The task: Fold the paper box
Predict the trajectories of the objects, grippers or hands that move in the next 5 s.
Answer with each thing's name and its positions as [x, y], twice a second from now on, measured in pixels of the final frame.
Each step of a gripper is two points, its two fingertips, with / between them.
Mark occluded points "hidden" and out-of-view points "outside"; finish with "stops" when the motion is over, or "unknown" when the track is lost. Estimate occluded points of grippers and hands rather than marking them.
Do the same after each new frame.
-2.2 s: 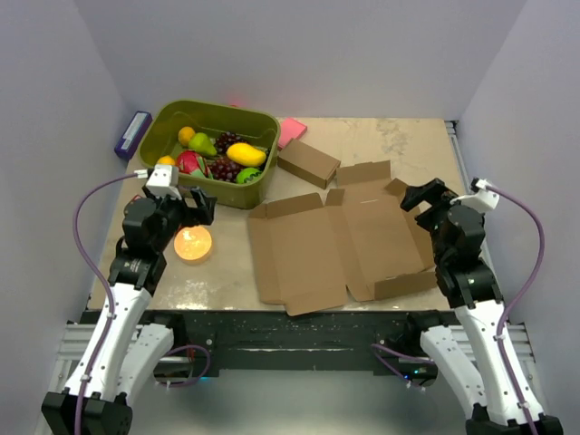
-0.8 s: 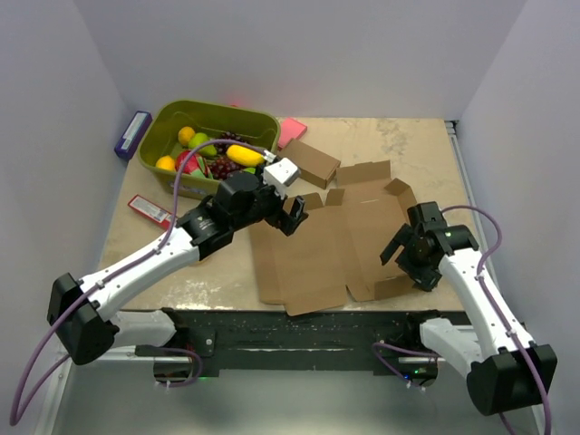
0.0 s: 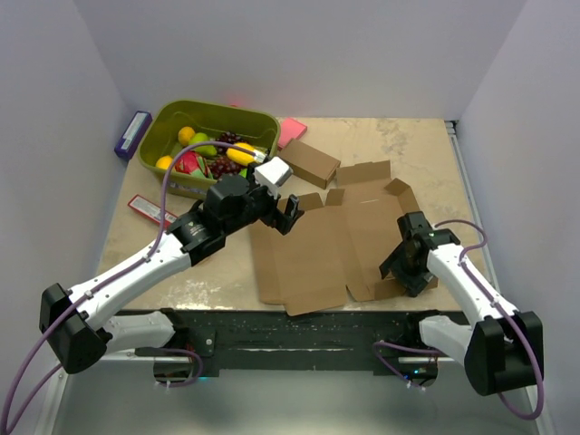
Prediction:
large unfolded cardboard box: [339, 239] [333, 232] [332, 223] [365, 173] [358, 135] [323, 161] [307, 191] [305, 202] [307, 205] [312, 213] [316, 222]
small closed cardboard box: [308, 163] [307, 162] [292, 155] [291, 154] [291, 154] hidden hidden hidden hidden [291, 154] [291, 154]
robot's left gripper: [279, 188]/[303, 210] [276, 186]/[302, 208] [267, 182]/[294, 203] [230, 157]/[258, 173] [236, 150]/[260, 166] [196, 121]/[225, 135] [179, 126]/[210, 136] [182, 145]/[209, 154] [207, 157]/[210, 159] [228, 170]/[228, 170] [231, 173]/[231, 173]
robot's right gripper: [385, 278]/[403, 293] [390, 272]/[393, 275] [406, 241]/[406, 241] [423, 197]/[423, 197] [417, 171]/[417, 171] [404, 182]/[404, 182] [396, 194]/[396, 193] [400, 195]/[400, 194] [397, 191]/[398, 190] [385, 185]/[411, 183] [389, 184]/[412, 188]

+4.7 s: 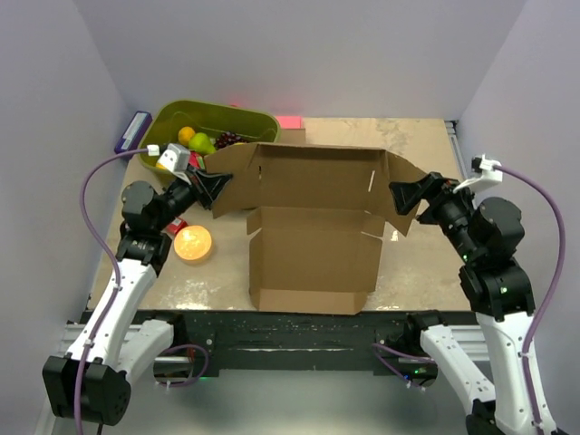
large unfolded cardboard box: [315, 220] [317, 223] [315, 227] [314, 231] [318, 235] [321, 238] [331, 234] [346, 225] [351, 234] [353, 235] [355, 237]
robot's left gripper: [231, 173]/[231, 173] [235, 176]/[235, 176] [236, 180]/[236, 180] [239, 182]/[239, 182] [245, 189]/[245, 189] [247, 191]/[247, 191] [248, 194]/[253, 198] [235, 189]/[252, 201] [301, 243]/[311, 256] [311, 253]/[316, 259] [299, 272]/[302, 274]
robot's right gripper: [393, 182]/[422, 185] [377, 184]/[388, 190] [317, 184]/[323, 191] [330, 157]/[339, 168] [324, 151]/[331, 168] [333, 166]/[335, 174] [337, 170]/[337, 170] [344, 176]/[344, 176] [350, 182]/[350, 182] [353, 183]/[353, 184] [354, 185]/[354, 185]

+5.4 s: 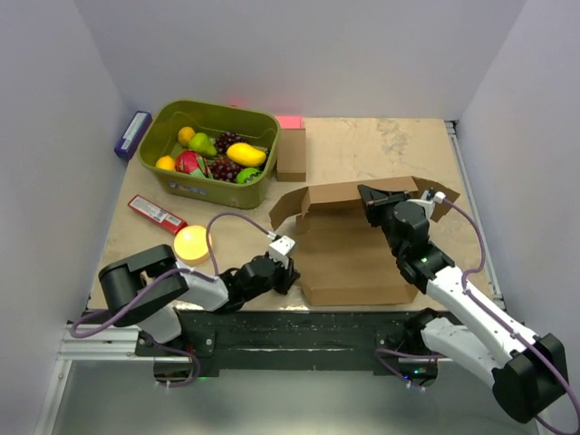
large unfolded cardboard box: [357, 239] [364, 246] [360, 248] [357, 251] stops
robot's left gripper: [297, 270]/[300, 272] [298, 248]/[309, 256] [287, 238]/[305, 243] [296, 231]/[312, 235] [298, 229]/[313, 233] [290, 224]/[308, 230] [297, 227]/[311, 232] [289, 224]/[303, 228] [293, 226]/[303, 230] [301, 222]/[309, 225] [308, 223]/[315, 225]
robot's right gripper: [361, 186]/[361, 187] [362, 197]/[363, 198] [359, 198]/[359, 198] [359, 198]/[359, 199] [357, 197]/[357, 198] [356, 197]/[356, 198] [355, 197]/[356, 197] [356, 197]/[356, 198] [353, 197]/[353, 198] [356, 196]/[356, 197] [358, 194]/[358, 194]

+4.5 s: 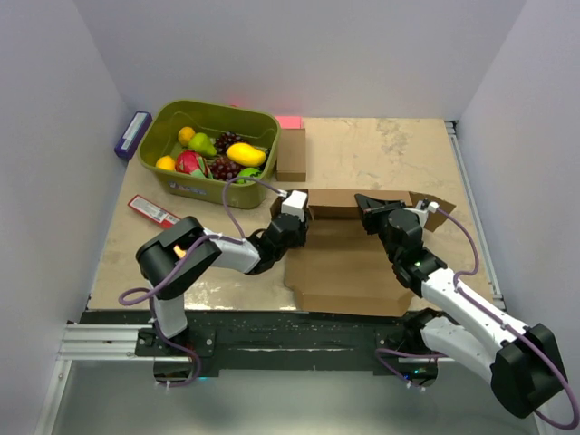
large unfolded cardboard box: [351, 250] [354, 250] [355, 253] [357, 255] [357, 257] [357, 259] [356, 259] [352, 268] stops
robot's left gripper: [301, 222]/[309, 225] [309, 224]/[316, 226] [314, 226]/[321, 228] [309, 229]/[325, 237] [294, 224]/[312, 233] [296, 218]/[311, 225] [306, 214]/[308, 215] [305, 210]/[305, 210] [299, 207]/[299, 207] stops
robot's right gripper: [356, 196]/[356, 197] [358, 194]/[358, 194] [360, 194]/[360, 195] [357, 198]/[357, 198] [354, 200]/[354, 200] [354, 200]/[354, 200] [353, 200]/[354, 202] [353, 198]/[362, 212] [322, 215]/[339, 217] [291, 251]/[311, 248] [280, 255]/[301, 253]

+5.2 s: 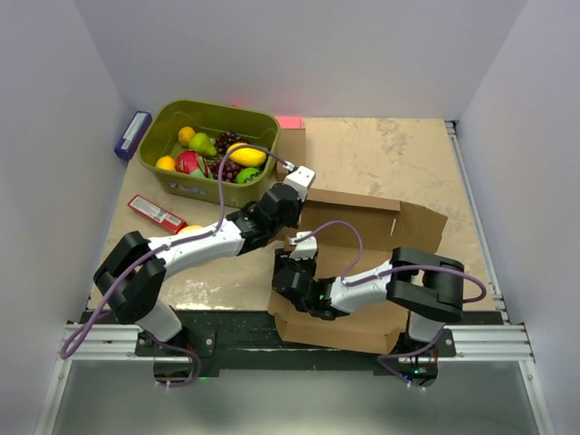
robot's left gripper: [299, 207]/[299, 207] [299, 207]/[299, 207] [299, 207]/[299, 207] [297, 208]/[297, 208] [296, 209]/[296, 209] [293, 211]/[293, 211] [293, 214]/[293, 214] [286, 211]/[308, 229] [227, 183]/[260, 200] [226, 208]/[254, 218] [253, 216]/[273, 230]
robot's right gripper: [277, 254]/[297, 252] [285, 245]/[293, 246] [301, 248]/[304, 248] [307, 252]/[311, 254] [314, 245]/[334, 257] [332, 215]/[346, 231] [341, 199]/[347, 210] [346, 212]/[346, 213] stops

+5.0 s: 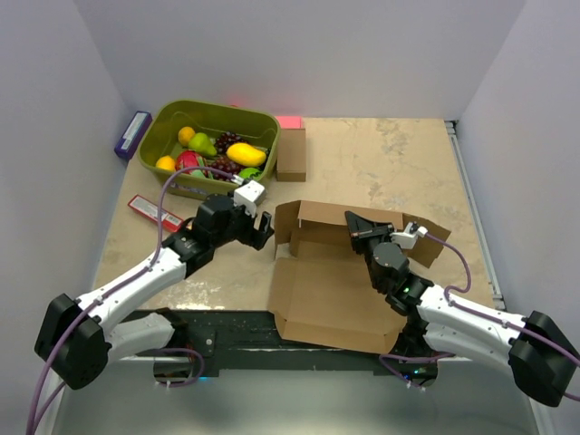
robot's left gripper: [253, 216]/[273, 230] [265, 219]/[280, 232] [271, 214]/[285, 224] [281, 211]/[293, 223] [285, 218]/[294, 230] [288, 222]/[298, 242] [289, 226]/[299, 251] [292, 228]/[301, 249] [298, 232]/[308, 250] [295, 235]/[306, 251] [299, 233]/[309, 246]

